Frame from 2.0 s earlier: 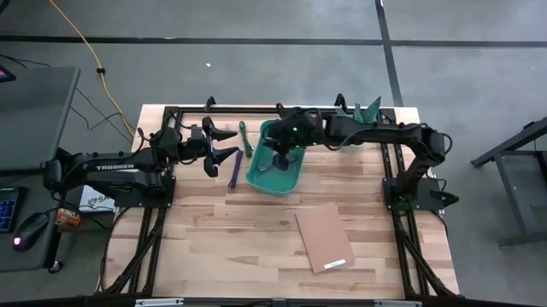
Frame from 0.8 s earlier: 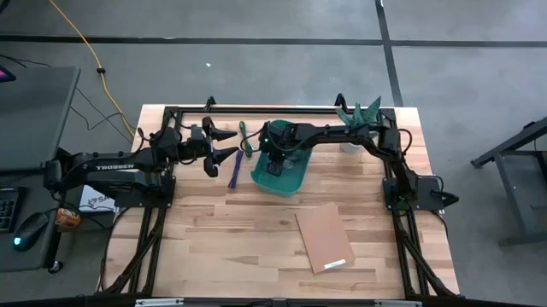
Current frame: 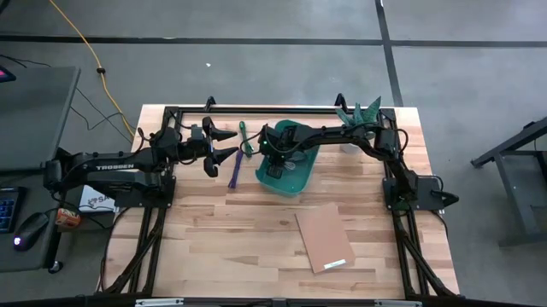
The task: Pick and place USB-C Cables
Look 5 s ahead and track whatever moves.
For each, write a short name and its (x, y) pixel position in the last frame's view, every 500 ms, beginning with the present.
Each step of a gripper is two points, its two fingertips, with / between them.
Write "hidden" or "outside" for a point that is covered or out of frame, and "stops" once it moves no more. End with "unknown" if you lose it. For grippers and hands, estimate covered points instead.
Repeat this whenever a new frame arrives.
robot's right gripper: (271, 162)/(271, 161) (270, 162)/(271, 160) (270, 163)/(271, 159) (268, 165)/(271, 155) (267, 164)/(270, 154) (264, 154)/(266, 143) (283, 149)/(286, 137) (299, 140)/(302, 127) (302, 143)/(305, 130) stops

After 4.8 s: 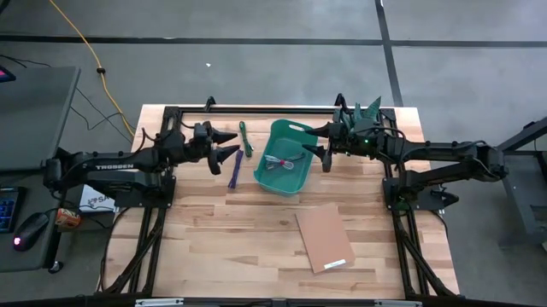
purple bundled cable: (236, 169) (236, 169) (236, 169) (236, 169) (236, 168) (234, 164) (236, 154) (252, 142) (254, 148) (270, 153) (276, 156)
robot's left gripper: (237, 136)/(240, 146) (227, 146)/(235, 153) (230, 161)/(239, 167) (233, 168)/(242, 174) (228, 169)/(237, 175) (225, 166)/(226, 166) (225, 159)/(225, 159) (253, 148)/(253, 149) (253, 154)/(253, 154) (267, 158)/(267, 158) (278, 162)/(278, 162)
robot's right gripper: (302, 145)/(305, 132) (302, 145)/(305, 132) (302, 145)/(305, 133) (302, 145)/(305, 133) (302, 145)/(305, 133) (302, 146)/(306, 134) (302, 146)/(306, 134) (297, 148)/(301, 137) (290, 150)/(291, 138) (280, 158)/(279, 145) (279, 160)/(278, 147)

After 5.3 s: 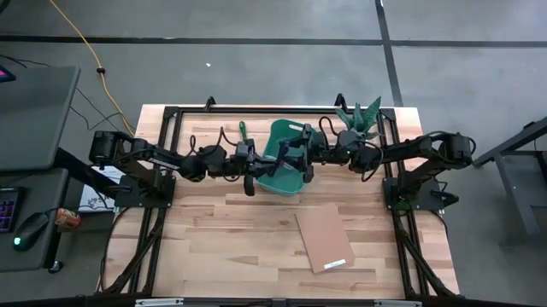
purple bundled cable: (279, 159) (282, 160) (285, 160) (290, 158) (298, 156) (299, 156) hidden hidden hidden hidden hidden
robot's left gripper: (278, 165)/(278, 165) (284, 167)/(284, 167) (283, 165)/(283, 165) (279, 161)/(280, 167) (243, 146)/(244, 157) (234, 152)/(233, 164) stops
robot's right gripper: (278, 156)/(279, 143) (278, 158)/(278, 146) (278, 154)/(278, 150) (281, 152)/(281, 151) (293, 149)/(293, 149) (293, 149)/(294, 149) (282, 144)/(283, 144) (279, 157)/(279, 156) (282, 163)/(282, 162) (283, 164)/(282, 161) (286, 163)/(285, 153)

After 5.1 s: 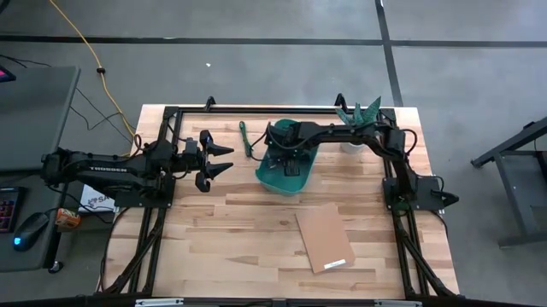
green bundled cable: (245, 139) (245, 139) (245, 139) (245, 139) (245, 139) (245, 139) (245, 139) (245, 139) (244, 140) (235, 141) (229, 142)
robot's left gripper: (233, 151)/(233, 163) (234, 152)/(233, 164) (233, 151)/(233, 163) (233, 151)/(233, 163) (232, 138)/(237, 145) (240, 134)/(249, 138) (241, 138)/(249, 141) (239, 134)/(248, 136) (238, 135)/(247, 138) (231, 138)/(235, 140) (231, 140)/(231, 140)
robot's right gripper: (286, 162)/(286, 151) (295, 157)/(295, 145) (297, 150)/(299, 136) stops

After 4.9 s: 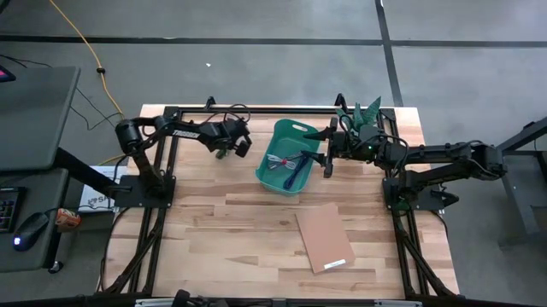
green bundled cable: (227, 142) (234, 141) (239, 152) (239, 161) (238, 163) (255, 164) (262, 164) (267, 164) (270, 163) (274, 160) (288, 156)
robot's left gripper: (229, 140)/(229, 140) (240, 128)/(240, 128) (244, 157)/(244, 157) (241, 162)/(241, 162) (241, 161)/(241, 161) (257, 161)/(257, 161) (266, 162)/(266, 162) (270, 165)/(270, 165) (273, 164)/(273, 164) (273, 165)/(273, 168) (257, 154)/(259, 166)
robot's right gripper: (301, 151)/(303, 137) (301, 151)/(303, 137) (301, 150)/(303, 137) (301, 150)/(303, 137) (301, 150)/(303, 137) (284, 153)/(286, 141) (269, 159)/(270, 146) (266, 163)/(266, 150) (264, 167)/(263, 155) (265, 161)/(265, 161) (279, 153)/(279, 153)

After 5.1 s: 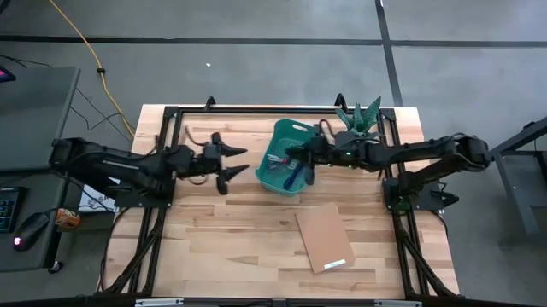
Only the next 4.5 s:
robot's left gripper: (248, 152)/(251, 165) (231, 153)/(231, 167) stops
robot's right gripper: (284, 151)/(284, 151) (300, 146)/(300, 146) (285, 140)/(285, 139) (273, 146)/(273, 146) (282, 161)/(282, 161) (290, 162)/(290, 162) (291, 164)/(290, 162) (291, 163)/(291, 160) (297, 166)/(294, 155) (301, 157)/(302, 145)

